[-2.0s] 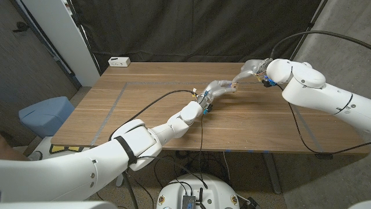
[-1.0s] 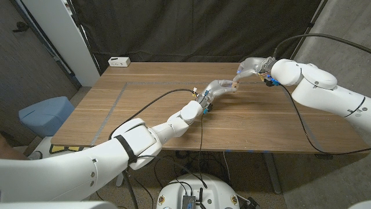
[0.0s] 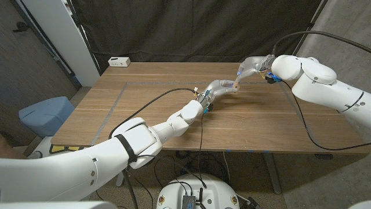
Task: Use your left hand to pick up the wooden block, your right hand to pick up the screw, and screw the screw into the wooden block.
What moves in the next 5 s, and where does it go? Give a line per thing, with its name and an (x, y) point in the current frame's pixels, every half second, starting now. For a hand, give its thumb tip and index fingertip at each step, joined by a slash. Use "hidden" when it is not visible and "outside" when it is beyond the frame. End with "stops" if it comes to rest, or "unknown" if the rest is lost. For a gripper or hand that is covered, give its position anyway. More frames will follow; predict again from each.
right hand: (236, 82)/(238, 75) (237, 83)/(238, 77) (238, 83)/(239, 78) (240, 83)/(239, 79) (240, 84)/(240, 80) (240, 84)/(240, 80) stops

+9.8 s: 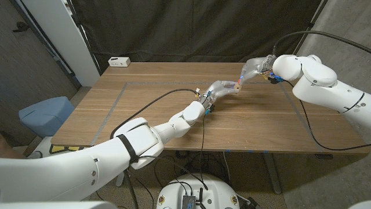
right hand: (240, 84)/(240, 79) (240, 84)/(240, 79) (239, 84)/(240, 80) (239, 84)/(241, 80) (238, 84)/(242, 80) (237, 83)/(243, 81) (236, 82)/(244, 82) (236, 81)/(245, 83) (235, 80)/(246, 83) stops

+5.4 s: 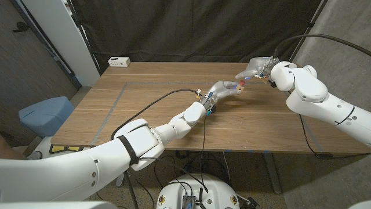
right hand: (236, 77)/(246, 79) (237, 80)/(244, 77) (238, 83)/(243, 77) (239, 84)/(242, 78) (242, 85)/(242, 79) stops

